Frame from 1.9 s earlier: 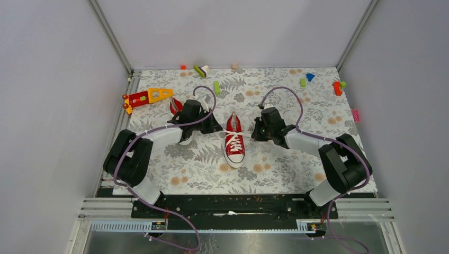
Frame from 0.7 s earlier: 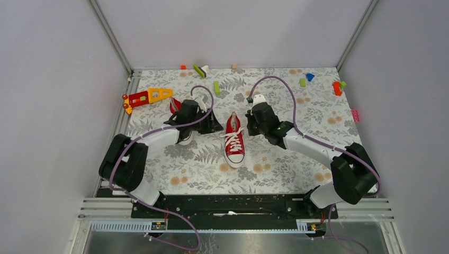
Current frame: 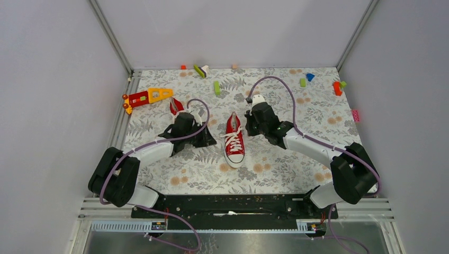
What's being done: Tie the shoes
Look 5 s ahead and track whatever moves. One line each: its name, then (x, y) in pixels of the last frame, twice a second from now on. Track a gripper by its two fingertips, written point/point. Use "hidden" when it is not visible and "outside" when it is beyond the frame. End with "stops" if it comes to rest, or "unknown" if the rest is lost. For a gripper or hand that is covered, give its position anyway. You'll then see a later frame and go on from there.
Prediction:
robot's left gripper: (214, 142)/(216, 142) (220, 142)/(223, 142) (224, 140)/(228, 139) (225, 140)/(225, 140) (219, 140)/(219, 140) (219, 141)/(220, 140) (220, 144)/(224, 143) (223, 144)/(227, 143) (219, 148)/(225, 147) (221, 148)/(226, 146) (224, 148)/(224, 148)
robot's right gripper: (246, 127)/(246, 127) (245, 126)/(245, 126) (245, 126)/(245, 126) (245, 127)/(245, 127) (243, 130)/(244, 129) (239, 130)/(243, 129) (241, 140)/(247, 138) (240, 141)/(245, 141) (239, 141)/(244, 141) stops

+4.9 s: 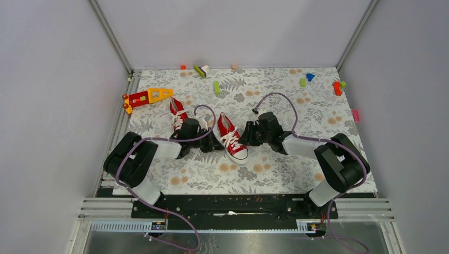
robot's left gripper: (224, 148)/(224, 148) (220, 149)/(220, 149) (214, 155)/(214, 155) (212, 154)/(212, 154) (212, 154)/(212, 154) (211, 153)/(211, 153) (208, 145)/(215, 144) (213, 139)/(221, 137) (217, 137)/(222, 135) (223, 132)/(225, 131) (219, 140)/(223, 138)
robot's right gripper: (238, 141)/(242, 141) (238, 141)/(241, 141) (238, 141)/(242, 141) (239, 135)/(247, 135) (233, 131)/(241, 130) (233, 133)/(236, 132) stops

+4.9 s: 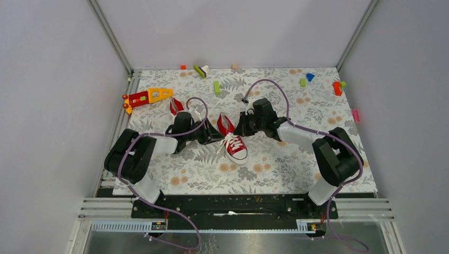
robot's left gripper: (221, 138)/(224, 136) (215, 141)/(222, 139) (220, 143)/(225, 141) (224, 141)/(224, 141) (220, 142)/(220, 142) (216, 142)/(216, 142) (214, 141)/(214, 141) (211, 139)/(211, 139) (210, 137)/(211, 137) stops
robot's right gripper: (234, 133)/(234, 133) (234, 133)/(234, 133) (234, 133)/(234, 133) (234, 133)/(234, 133) (238, 133)/(238, 133) (244, 133)/(244, 133) (250, 133)/(250, 133) (251, 131)/(251, 131) (253, 129)/(253, 129) stops

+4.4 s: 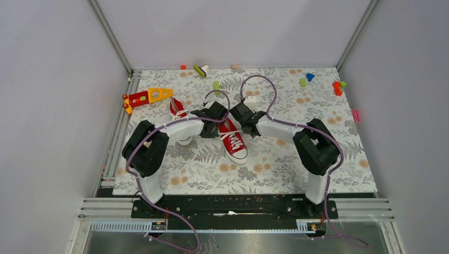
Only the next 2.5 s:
robot's left gripper: (209, 136)/(209, 136) (209, 136)/(209, 136) (198, 127)/(216, 128) (174, 124)/(193, 120) (147, 127)/(166, 120) (151, 123)/(169, 119)
robot's right gripper: (254, 127)/(254, 127) (254, 127)/(254, 127) (240, 126)/(255, 123) (257, 115)/(275, 116) (293, 121)/(312, 125) (292, 127)/(310, 128)

